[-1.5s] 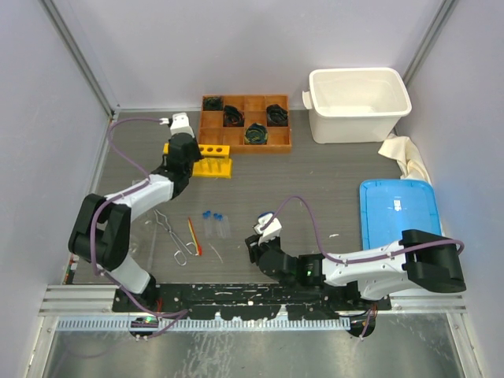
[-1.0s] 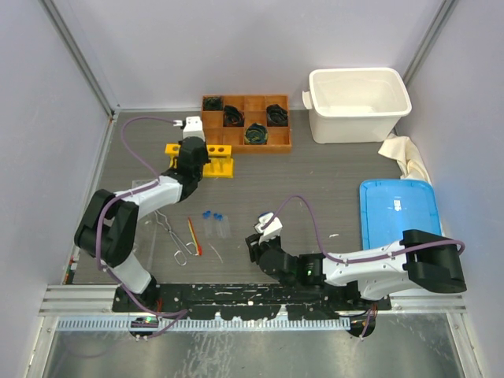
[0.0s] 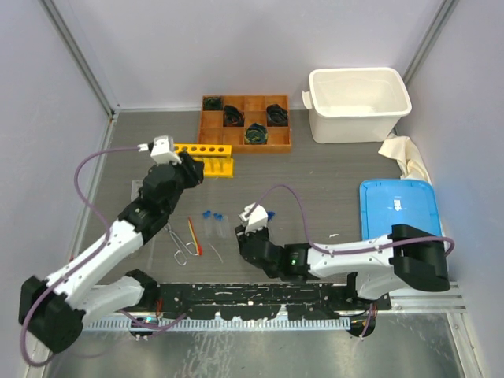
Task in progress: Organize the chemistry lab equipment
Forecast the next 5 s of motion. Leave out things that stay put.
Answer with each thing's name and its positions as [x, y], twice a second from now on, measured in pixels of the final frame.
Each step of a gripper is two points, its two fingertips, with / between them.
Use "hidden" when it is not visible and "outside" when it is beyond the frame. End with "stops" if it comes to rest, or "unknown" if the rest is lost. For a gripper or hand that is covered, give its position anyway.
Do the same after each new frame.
clear glass test tube: [227, 227] hidden hidden hidden [230, 232] [237, 234] [234, 232] [233, 231] [231, 230] [227, 225] hidden
robot's left gripper: [191, 165]/[202, 162] [186, 214]/[196, 212] [187, 220]/[197, 218] [189, 222]/[199, 220] [195, 222]/[206, 220] [208, 204]/[217, 202] [224, 212]/[233, 210] [228, 213]/[235, 212] [231, 213]/[233, 213] [226, 209]/[228, 209] [205, 168]/[209, 168]
robot's right gripper: [238, 232]/[248, 227] [227, 231]/[234, 228] [225, 235]/[232, 231] [227, 233]/[228, 232] [234, 236]/[236, 236] [242, 242]/[244, 240] [236, 239]/[238, 238] [233, 236]/[235, 235] [233, 236]/[235, 234] [228, 239]/[237, 233] [233, 244]/[242, 238]

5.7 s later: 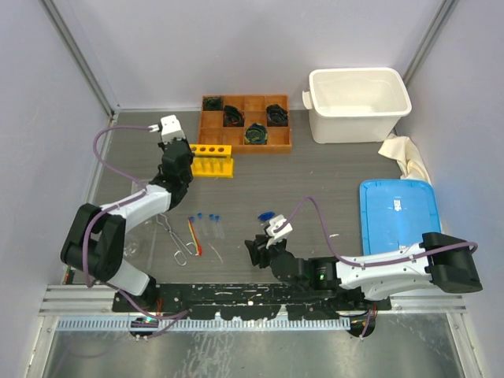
robot's right gripper: [246, 241]/[256, 235] [249, 237]/[259, 232] [252, 237]/[263, 232] [254, 237]/[265, 232] stops

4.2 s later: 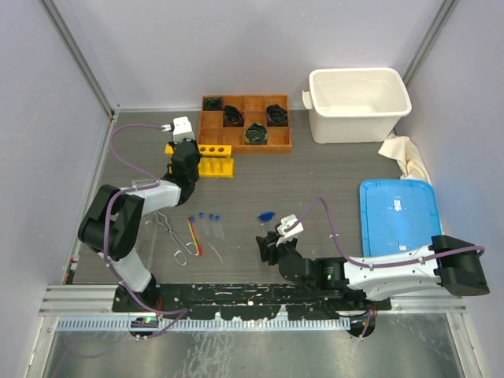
yellow test tube rack: [199, 161] [199, 161] [199, 161] [199, 161] [199, 161] [199, 161] [199, 161] [199, 161] [195, 161] [189, 160] [177, 157]
clear glass test tube: hidden hidden hidden hidden [186, 159] [186, 159] [186, 159] [186, 159] [182, 158] [177, 157] [163, 155]
robot's left gripper: [186, 139]/[189, 138] [184, 140]/[187, 139] [183, 140]/[187, 139] [185, 146]/[190, 145] [176, 142]/[195, 136] [173, 180]/[181, 177] [161, 196]/[179, 189] [164, 190]/[184, 183] [166, 189]/[187, 181] [170, 188]/[190, 180] [171, 191]/[191, 183]
robot's right gripper: [257, 236]/[268, 232] [257, 237]/[268, 232] [256, 237]/[267, 233] [256, 237]/[267, 233] [256, 237]/[267, 232] [256, 175]/[257, 175] [233, 160]/[234, 160] [240, 159]/[241, 159] [235, 172]/[236, 172] [222, 176]/[222, 176] [209, 170]/[209, 170]

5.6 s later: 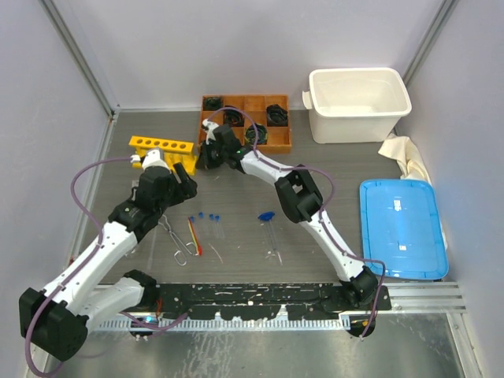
yellow test tube rack: [163, 155] [160, 154] [161, 155] [161, 155] [161, 155] [161, 154] [161, 147] [161, 139] [161, 134] stops
clear glass test tube: [150, 152] [147, 151] hidden hidden hidden hidden hidden hidden hidden hidden [148, 133]
robot's left gripper: [175, 190]/[194, 183] [175, 190]/[194, 183] [170, 169]/[171, 169] [161, 153]/[161, 153] [163, 166]/[164, 166] [164, 171]/[164, 171] [165, 170]/[165, 170] [167, 156]/[167, 156] [169, 147]/[170, 147] [158, 158]/[159, 158] [142, 153]/[142, 153]
robot's right gripper: [196, 168]/[196, 168] [192, 165]/[197, 164] [220, 172]/[229, 170] [238, 191]/[246, 188] [240, 191]/[248, 188] [240, 192]/[249, 189] [240, 195]/[248, 192] [236, 192]/[244, 189] [231, 188]/[239, 185] stops

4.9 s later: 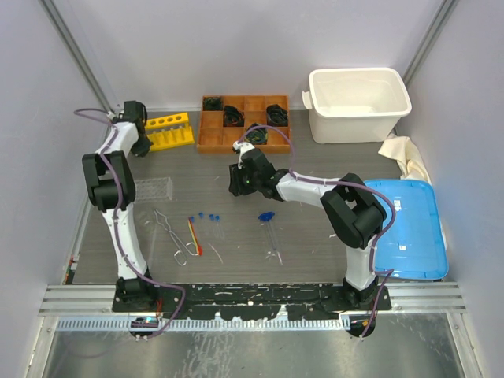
yellow test tube rack: [161, 132] [163, 130] [165, 127] [168, 125] stops
clear plastic tube rack: [152, 190] [152, 190] [152, 190] [152, 190] [152, 190] [152, 190] [152, 190] [152, 190] [152, 190] [170, 185] [174, 184]
clear glass test tube: [148, 133] [150, 130] [152, 126] [155, 123] stops
robot's left gripper: [143, 155]/[143, 155] [145, 147]/[145, 146] [147, 139]/[148, 139] [156, 135]/[157, 135] [158, 145]/[159, 144] [156, 153]/[162, 147] [146, 172]/[147, 171] [118, 194]/[118, 193] [125, 198]/[125, 197] [147, 185]/[148, 184] [148, 170]/[153, 162]
robot's right gripper: [230, 190]/[238, 187] [230, 189]/[238, 187] [229, 189]/[237, 186] [227, 187]/[234, 185] [229, 191]/[237, 188] [222, 193]/[231, 189] [231, 205]/[239, 201] [235, 204]/[243, 200] [236, 204]/[244, 201] [237, 206]/[245, 202] [239, 213]/[249, 208]

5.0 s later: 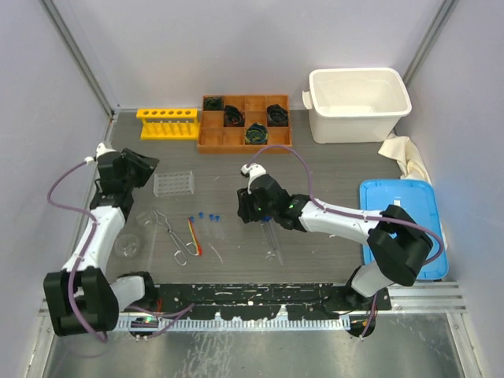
blue-capped small tube: [220, 227] [220, 227] hidden hidden hidden [218, 223] [227, 217] [230, 213] [228, 212] [223, 205] hidden
robot's left gripper: [152, 168]/[157, 160] [188, 197]/[195, 193] [185, 199]/[192, 196] [185, 199]/[193, 196] [188, 202]/[195, 198] [193, 208]/[201, 204] [203, 200]/[210, 195] [221, 200]/[227, 196] [225, 199]/[228, 198] [223, 198]/[224, 198] [194, 168]/[196, 168]
robot's right gripper: [239, 213]/[249, 209] [226, 235]/[234, 230] [220, 231]/[228, 227] [220, 234]/[228, 230] [221, 232]/[227, 229] [224, 229]/[227, 228] [238, 225]/[241, 224] [230, 218]/[233, 216] [229, 216]/[232, 214] [226, 219]/[235, 214] [230, 218]/[239, 213]

